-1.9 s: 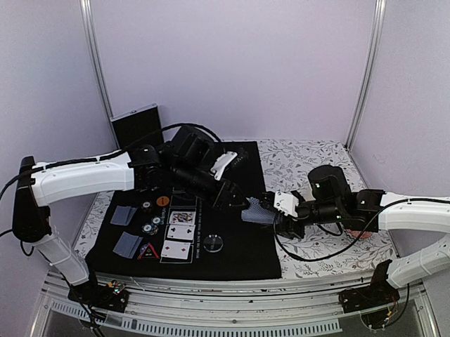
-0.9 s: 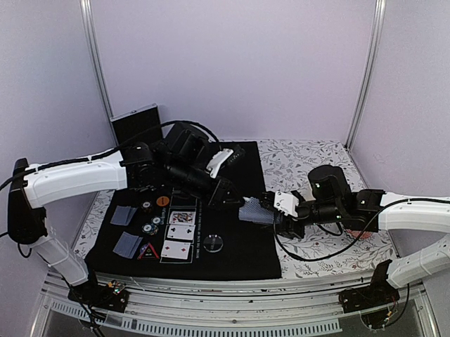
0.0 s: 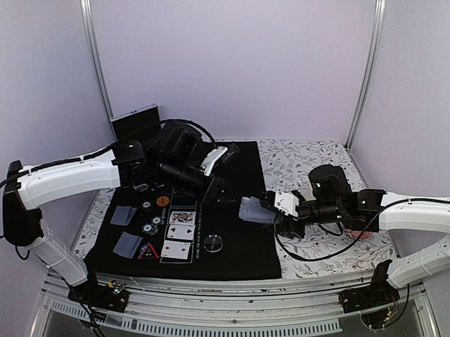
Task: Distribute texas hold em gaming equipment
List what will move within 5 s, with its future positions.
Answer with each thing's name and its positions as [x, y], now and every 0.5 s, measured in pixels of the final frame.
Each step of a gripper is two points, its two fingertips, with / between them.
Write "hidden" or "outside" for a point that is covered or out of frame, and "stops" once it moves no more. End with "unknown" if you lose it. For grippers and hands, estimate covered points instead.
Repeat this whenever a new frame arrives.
left gripper: [236, 197]/[235, 200] [244, 200]/[243, 205] [253, 204]/[250, 208] [244, 204]/[241, 208] [235, 203]/[233, 207] [244, 201]/[240, 208] [252, 198]/[245, 209] [242, 189]/[237, 196] [228, 177]/[226, 180] [241, 193]/[238, 196] [257, 210]/[251, 215]

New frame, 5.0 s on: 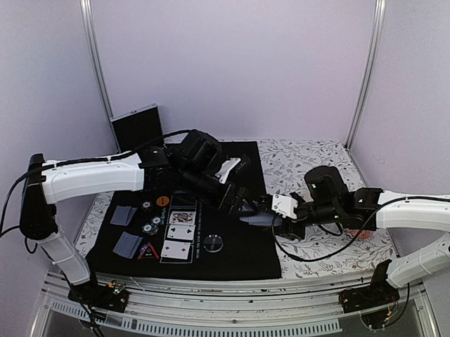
left gripper: [257, 210]/[251, 215] [256, 209]/[251, 215] [254, 210]/[250, 214] [255, 210]/[251, 214] [255, 210]/[252, 214] [254, 210]/[249, 214] [252, 209]/[246, 213] [240, 208]/[236, 212] [229, 207]/[227, 210] [241, 204]/[234, 216] [247, 200]/[239, 216]

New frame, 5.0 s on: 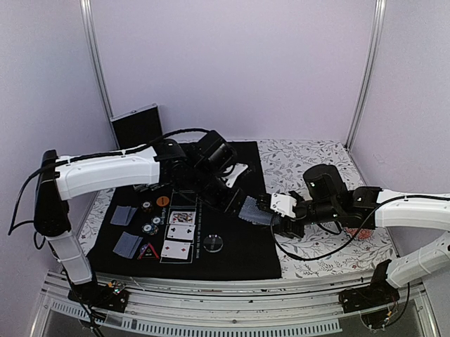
blue-backed card deck: [261, 215] [261, 215] [261, 215] [261, 215] [261, 215] [261, 215] [261, 214] [262, 213] [262, 213] [259, 221] [255, 231]
blue-backed playing card: [255, 210] [255, 211] [254, 212] [253, 212] [253, 212] [253, 212] [253, 211] [233, 227] [212, 243] stops
left gripper: [247, 199]/[239, 216] [249, 200]/[242, 213] [248, 199]/[244, 207] [247, 200]/[245, 204] [246, 202]/[245, 205] [246, 204]/[245, 207] [249, 206]/[247, 209] [233, 203]/[231, 206] [216, 200]/[214, 203] [213, 220]/[211, 223] [211, 241]/[209, 245]
right gripper: [257, 204]/[261, 226] [257, 204]/[261, 226] [257, 204]/[261, 226] [257, 204]/[261, 226] [257, 204]/[261, 226] [257, 204]/[261, 226] [257, 204]/[261, 226] [257, 203]/[261, 225] [258, 202]/[262, 224] [253, 211]/[258, 232] [247, 221]/[253, 240]

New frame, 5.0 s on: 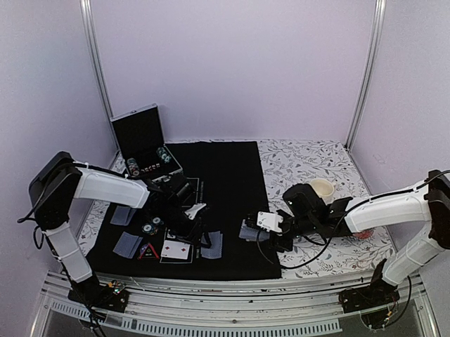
blue-backed card deck: [255, 232] [248, 237] [242, 237] [239, 235] [240, 230] [243, 229] [246, 231] [247, 231] [248, 230] [250, 231] [253, 235]
blue-backed playing card: [211, 244] [215, 245] [215, 241] [204, 222] [186, 204] [181, 195] [185, 192] [186, 195] stops
left gripper: [211, 243]/[209, 247] [209, 243]/[207, 247] [208, 239]/[206, 241] [198, 220]/[196, 224] [182, 207]/[180, 211] [177, 200]/[176, 204] [183, 197]/[181, 201] [185, 194]/[183, 203] [189, 179]/[182, 199] [199, 181]/[193, 196] [210, 203]/[206, 210]
right gripper: [246, 222]/[253, 241] [238, 228]/[246, 245] [233, 227]/[241, 245] [229, 225]/[238, 244] [232, 219]/[240, 239] [235, 217]/[243, 237] [238, 219]/[246, 239] [239, 219]/[247, 239] [240, 218]/[248, 238] [242, 220]/[250, 240] [244, 225]/[252, 243]

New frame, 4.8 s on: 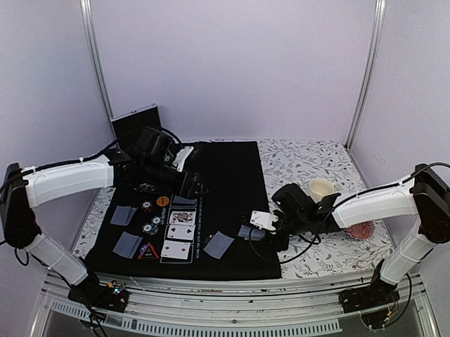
blue-backed card deck: [252, 232] [254, 239] [257, 240] [259, 242] [259, 241] [259, 238] stops
blue-backed playing card: [219, 245] [219, 245] [219, 245] [219, 247] [221, 245] [209, 216] [195, 185] [183, 176] [186, 181] stops
left gripper: [207, 188]/[202, 195] [214, 222]/[209, 228] [220, 229]/[214, 234] [224, 235]/[217, 238] [225, 231]/[221, 233] [206, 205]/[204, 209] [185, 180]/[184, 184] [172, 177]/[173, 180] [176, 181]/[176, 185] [181, 181]/[180, 186] [179, 176]/[177, 186]
right gripper: [243, 221]/[251, 241] [244, 229]/[253, 246] [246, 231]/[255, 248] [247, 232]/[257, 249] [248, 232]/[257, 249] [248, 228]/[257, 246] [248, 223]/[257, 243] stops

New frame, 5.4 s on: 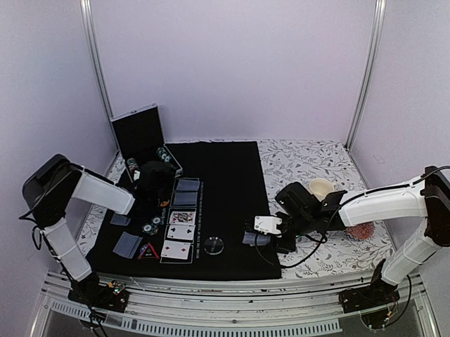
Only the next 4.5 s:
blue-backed card deck: [257, 238] [239, 239] [234, 236] [233, 235] [237, 236] [239, 237] stops
left gripper: [175, 170]/[172, 186] [181, 159]/[175, 177] [208, 208]/[204, 217] [222, 231]/[218, 235] [217, 228]/[211, 233] [208, 219]/[200, 229] [217, 221]/[207, 235] [204, 189]/[197, 203] [142, 166]/[144, 186] [118, 177]/[122, 200]
right gripper: [245, 227]/[255, 246] [227, 228]/[238, 246] [223, 225]/[233, 244] [224, 222]/[235, 243] [239, 196]/[245, 226] [262, 168]/[260, 209] [267, 187]/[269, 222] [280, 182]/[288, 203] [315, 174]/[322, 195] [335, 187]/[335, 210]

